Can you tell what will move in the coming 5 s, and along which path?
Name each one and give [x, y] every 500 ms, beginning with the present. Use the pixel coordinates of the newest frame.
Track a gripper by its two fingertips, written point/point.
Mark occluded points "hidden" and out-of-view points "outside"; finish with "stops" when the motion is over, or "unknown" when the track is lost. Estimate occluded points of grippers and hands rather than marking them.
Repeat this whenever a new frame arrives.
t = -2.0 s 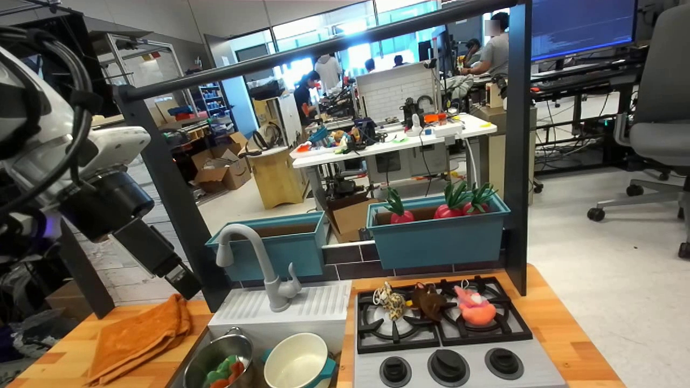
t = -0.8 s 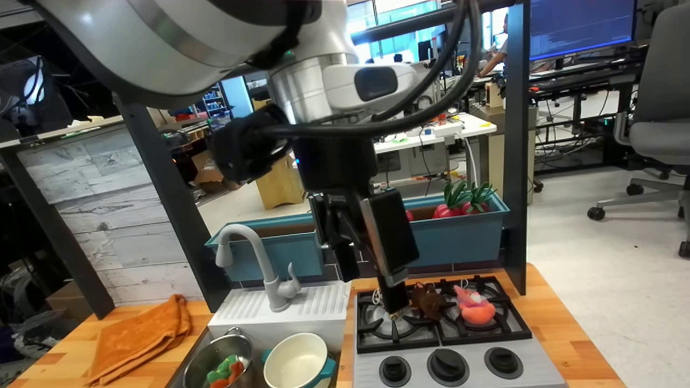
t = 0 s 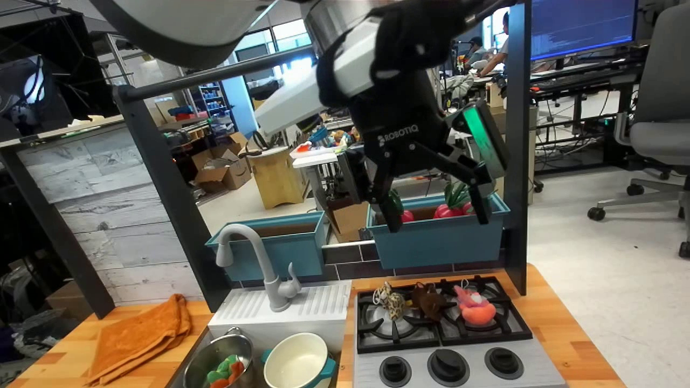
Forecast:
leopard-spotted plush toy: [390, 302] [390, 302] [390, 302] [390, 302] [390, 302] [390, 302] [397, 307] [369, 295] [288, 276] [289, 292] [299, 349]
gripper: [485, 218]/[402, 229] [440, 214]/[365, 220] [413, 226]/[358, 226] [387, 260]/[346, 259] [417, 286]/[374, 287] [408, 285]/[375, 286] [401, 298]/[391, 297] [370, 284]/[367, 284] [290, 261]/[286, 261] [286, 282]/[281, 283] [308, 285]/[279, 289]

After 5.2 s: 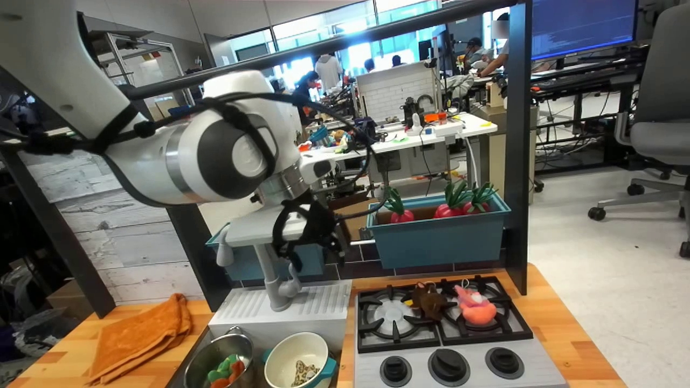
brown plush toy: [429, 302] [429, 302] [429, 302] [429, 302] [430, 302] [424, 299] [375, 276] [326, 254] [248, 276] [239, 294] [260, 316]
gripper: [340, 266]/[302, 271] [461, 246]/[408, 253] [467, 262]/[415, 267] [454, 269]/[407, 275] [449, 290]/[404, 296] [456, 311]/[427, 313] [436, 308]/[430, 308] [350, 261]/[345, 262] [248, 290]/[242, 291] [251, 303]/[246, 304] [272, 305]/[247, 313]

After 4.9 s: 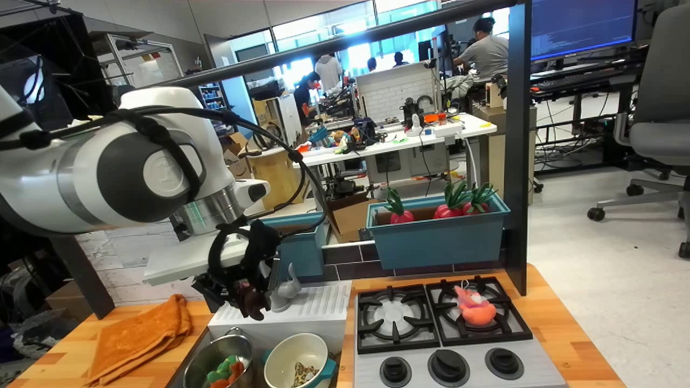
brown plush toy: [251, 301] [285, 359] stops
pink plush toy: [474, 307] [474, 307] [474, 307] [474, 307] [474, 307] [474, 307] [472, 308] [463, 300] [421, 259] [343, 259] [249, 312]
gripper: [269, 307]/[249, 313] [303, 290]/[258, 302] [432, 262]/[376, 272] [483, 259]/[422, 270] [528, 270]/[469, 278] [507, 292]/[456, 297] [493, 302]/[458, 305] [481, 306]/[470, 307] [447, 258]/[439, 259] [351, 252]/[344, 254] [237, 311]/[229, 314]

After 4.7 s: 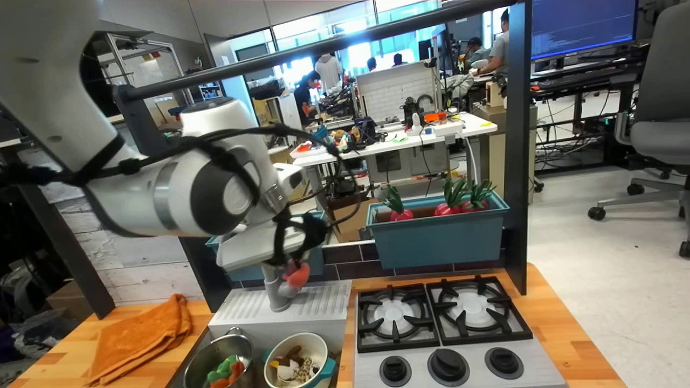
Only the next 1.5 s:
pink plush toy: [295, 273] [208, 345] [181, 354] [202, 344]
gripper: [298, 272]/[291, 274] [206, 348]/[197, 353] [183, 350]/[176, 357] [210, 338]/[202, 346]

